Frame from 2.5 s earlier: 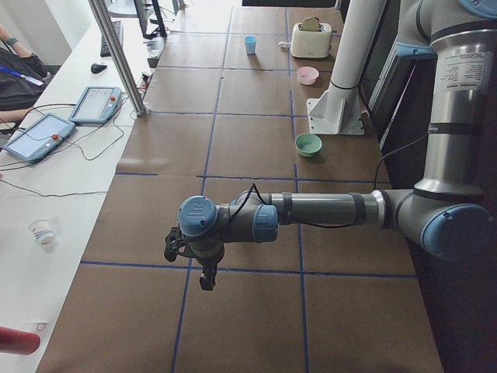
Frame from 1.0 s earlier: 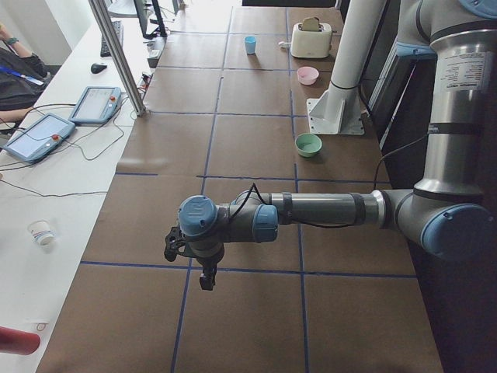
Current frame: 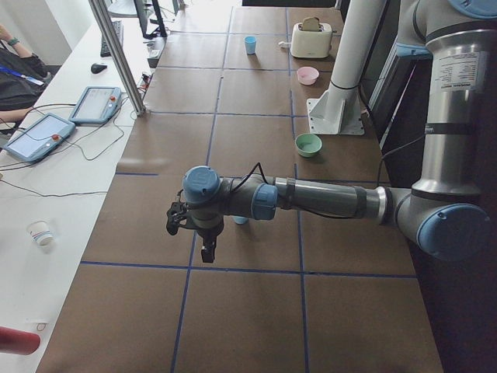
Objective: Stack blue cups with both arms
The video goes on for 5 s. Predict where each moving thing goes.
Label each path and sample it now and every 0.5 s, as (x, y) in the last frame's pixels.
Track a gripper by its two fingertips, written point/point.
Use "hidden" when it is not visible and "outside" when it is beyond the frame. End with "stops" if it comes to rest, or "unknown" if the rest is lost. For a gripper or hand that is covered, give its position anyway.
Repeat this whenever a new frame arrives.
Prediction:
light blue cup: (241, 211) (241, 211) (241, 211) (241, 211) (242, 210) (242, 210) (243, 209) (247, 168) (251, 127) (254, 108) (252, 105)
robot's left gripper: (213, 257)/(217, 230) (228, 225)/(228, 201) (235, 224)/(235, 203) (238, 225)/(237, 204) (243, 229)/(242, 209) (245, 225)/(244, 214) (246, 217)/(246, 217) (245, 192)/(245, 192) (254, 133)/(254, 133) (255, 108)/(255, 108) (254, 108)/(254, 108)

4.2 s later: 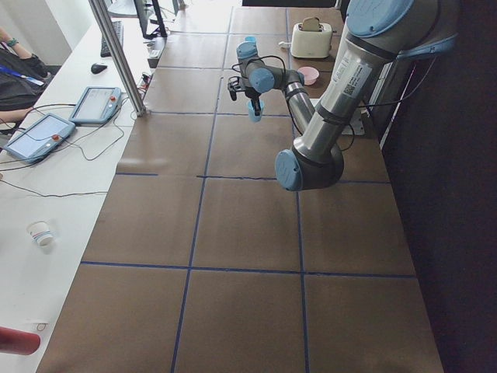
robot's left gripper: (258, 115)/(258, 115) (253, 108)/(253, 108) (255, 109)/(255, 108) (257, 113)/(254, 105) (254, 110)/(250, 96) (256, 108)/(252, 94) (262, 115)/(259, 99) (266, 125)/(264, 109) stops
robot's right gripper: outside outside outside outside outside (246, 5)/(247, 0) (245, 22)/(247, 18) (248, 35)/(250, 30) (250, 41)/(252, 35) (251, 44)/(252, 39) (251, 42)/(251, 42)

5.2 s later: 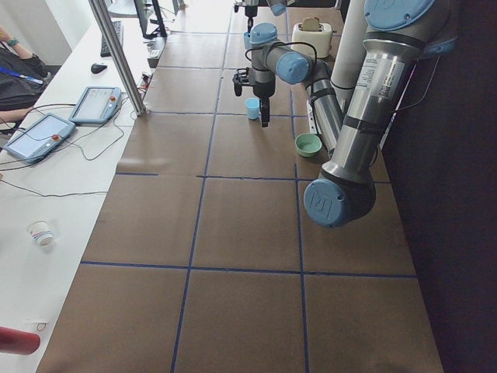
light blue cup: (249, 41) (246, 46) (243, 50) (250, 69) (252, 85) (251, 92) (252, 92) (252, 97) (252, 102) stops
robot's left gripper: (265, 127)/(263, 110) (257, 137)/(257, 120) (237, 163)/(241, 147) (211, 202)/(219, 182) (203, 223)/(213, 202) (203, 225)/(213, 203) (203, 225)/(213, 203) (203, 225)/(212, 203) (203, 226)/(212, 204) (205, 228)/(214, 206) (206, 236)/(213, 212)
robot's right gripper: (250, 39)/(250, 39) (243, 33)/(243, 33) (242, 45)/(242, 45) (251, 68)/(251, 67) (254, 84)/(254, 83) (252, 89)/(252, 89) (253, 90)/(253, 90) (253, 91)/(255, 86) (249, 78)/(252, 70) (241, 52)/(241, 44) (239, 27)/(237, 19)

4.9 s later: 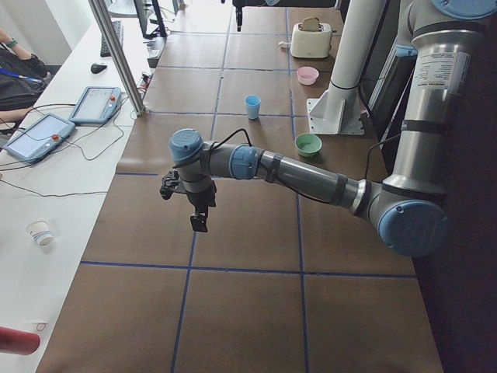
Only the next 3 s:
robot's left gripper: (206, 232)/(213, 209) (205, 265)/(213, 238) (212, 279)/(218, 250) (214, 281)/(220, 252) stops
robot's right gripper: (239, 31)/(238, 22) (239, 9)/(237, 4) (240, 3)/outside (246, 1)/outside stops

